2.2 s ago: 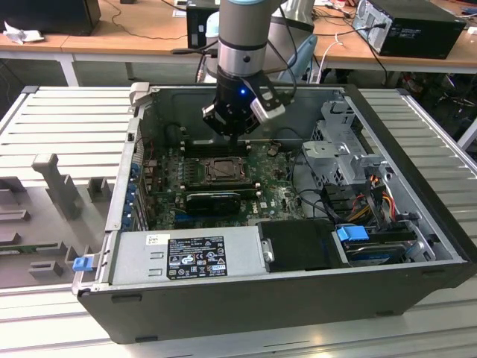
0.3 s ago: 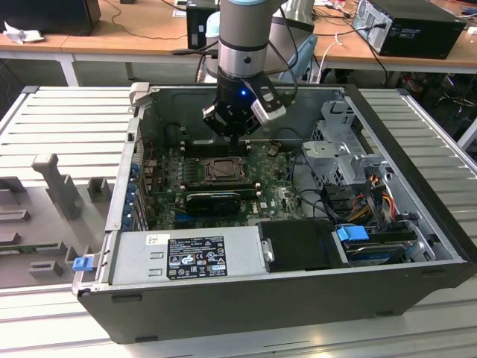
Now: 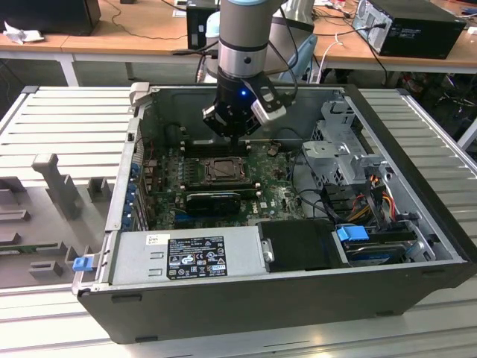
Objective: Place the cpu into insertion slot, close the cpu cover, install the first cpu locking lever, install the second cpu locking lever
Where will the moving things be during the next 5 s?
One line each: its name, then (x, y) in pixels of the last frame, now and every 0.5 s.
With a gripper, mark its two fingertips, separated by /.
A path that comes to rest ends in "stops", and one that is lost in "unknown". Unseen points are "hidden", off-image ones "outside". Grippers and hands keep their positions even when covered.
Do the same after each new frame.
gripper: (233, 151)/(233, 151) (233, 151)/(233, 151) (233, 150)/(233, 150) (233, 149)/(233, 149) (235, 166)/(235, 166) (234, 175)/(234, 175) (226, 174)/(225, 174) (217, 178)/(217, 178) (212, 182)/(212, 182) (210, 184)/(210, 184) (207, 184)/(207, 184)

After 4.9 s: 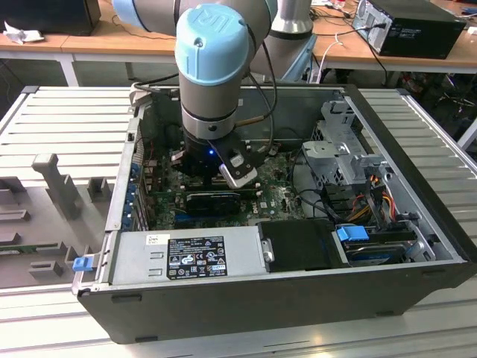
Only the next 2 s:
gripper: (207, 184)/(207, 184) (207, 183)/(207, 183) (206, 183)/(206, 183) (204, 181)/(204, 181) (204, 174)/(203, 174)

